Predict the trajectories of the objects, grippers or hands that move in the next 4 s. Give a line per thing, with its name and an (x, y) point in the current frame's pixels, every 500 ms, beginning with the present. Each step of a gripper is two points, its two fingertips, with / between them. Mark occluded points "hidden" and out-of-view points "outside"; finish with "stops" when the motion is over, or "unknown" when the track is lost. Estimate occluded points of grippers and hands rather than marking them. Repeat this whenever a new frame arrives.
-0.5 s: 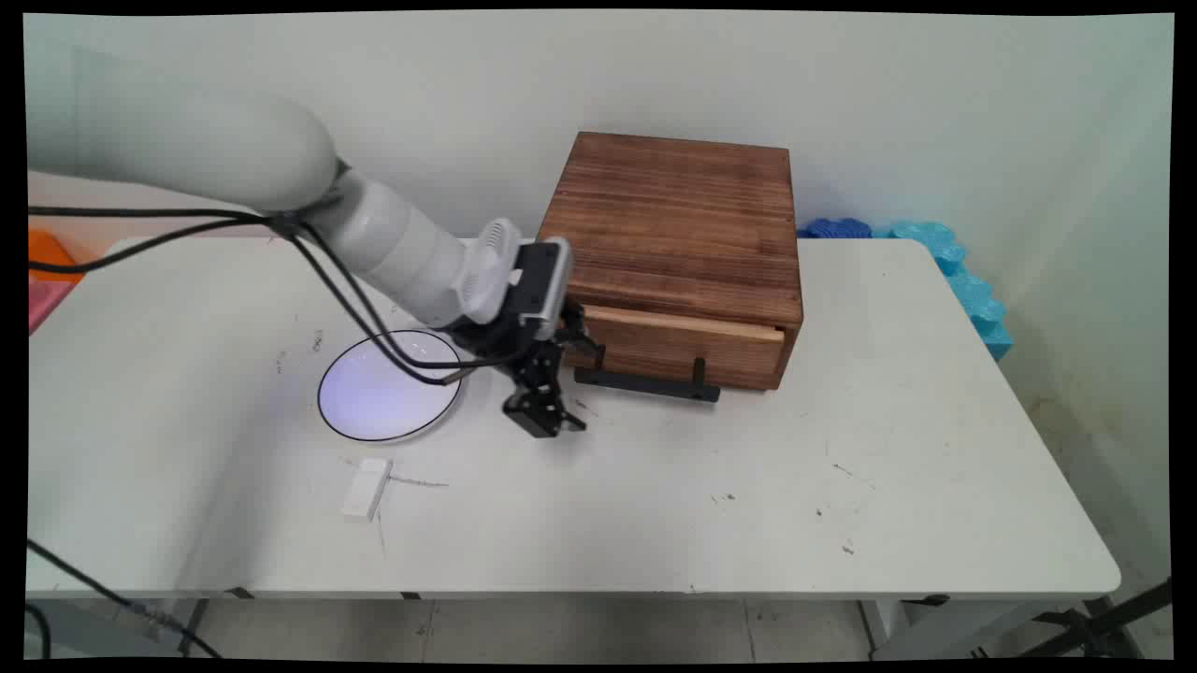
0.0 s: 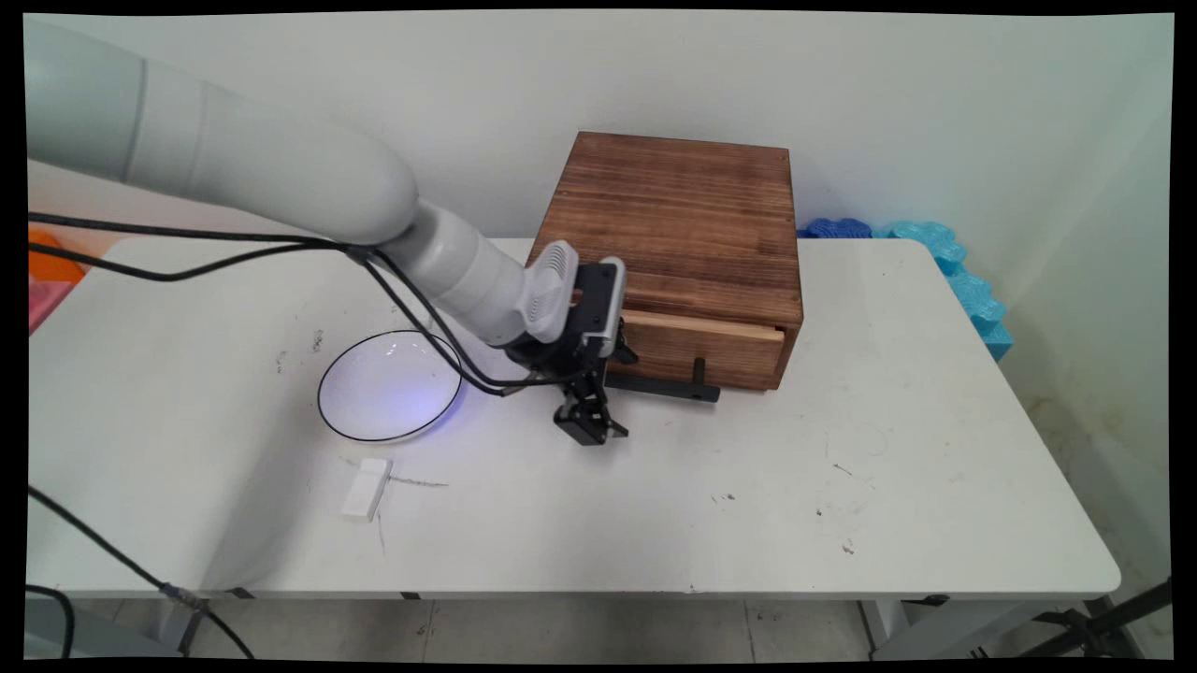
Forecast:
wooden drawer with black handle: (666, 282) (665, 286) (665, 290) (664, 295) (662, 320) (659, 346) (654, 377) (650, 408) (647, 434)
metal fork: hidden hidden hidden hidden (667, 340) (663, 367) (659, 397) (656, 429) (652, 453)
metal table knife: hidden hidden hidden hidden hidden hidden (657, 334) (654, 358) (652, 378)
black robot gripper: (636, 359)/(625, 434) (642, 370)/(632, 445) (647, 381)/(639, 457) (653, 393)/(645, 470) (649, 424)/(643, 508) (642, 460)/(634, 550) (631, 499)/(621, 596) (619, 540)/(607, 644) (608, 572)/(594, 668)

